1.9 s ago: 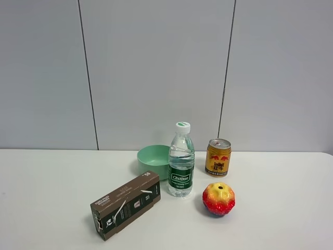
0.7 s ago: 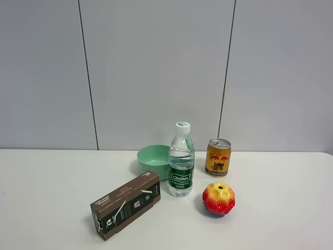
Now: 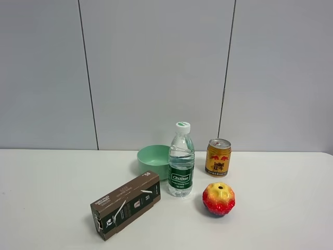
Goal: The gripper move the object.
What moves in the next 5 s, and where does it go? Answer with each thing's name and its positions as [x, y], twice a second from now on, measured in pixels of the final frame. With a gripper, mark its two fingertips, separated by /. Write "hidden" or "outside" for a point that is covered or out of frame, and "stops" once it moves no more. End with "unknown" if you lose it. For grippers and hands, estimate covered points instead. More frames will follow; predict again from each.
clear water bottle with green label: [181, 161] [181, 161] [181, 161] [181, 161] [181, 161] [181, 161] [184, 161] [190, 162] [190, 163] [179, 160] [136, 145]
black robot gripper: outside outside [136, 104]/[126, 102] [158, 136]/[145, 130] [177, 151]/[161, 143] [190, 143]/[174, 136] [205, 146]/[188, 139] [216, 153]/[199, 146] [211, 161]/[197, 153] [194, 162]/[184, 154] [151, 144]/[143, 137]

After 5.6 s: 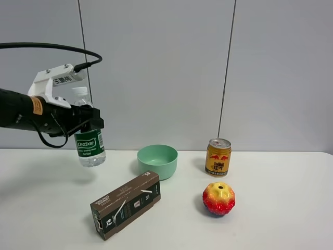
clear water bottle with green label: [88, 129] [100, 152] [104, 157] [106, 158] stops
black robot gripper: [103, 124]/[97, 117] [116, 145]/[107, 139] [119, 152]/[110, 145] [124, 150]/[113, 143] [127, 145]/[115, 138] [123, 102]/[112, 99] [79, 52]/[71, 51] [22, 73]/[15, 72] outside outside outside

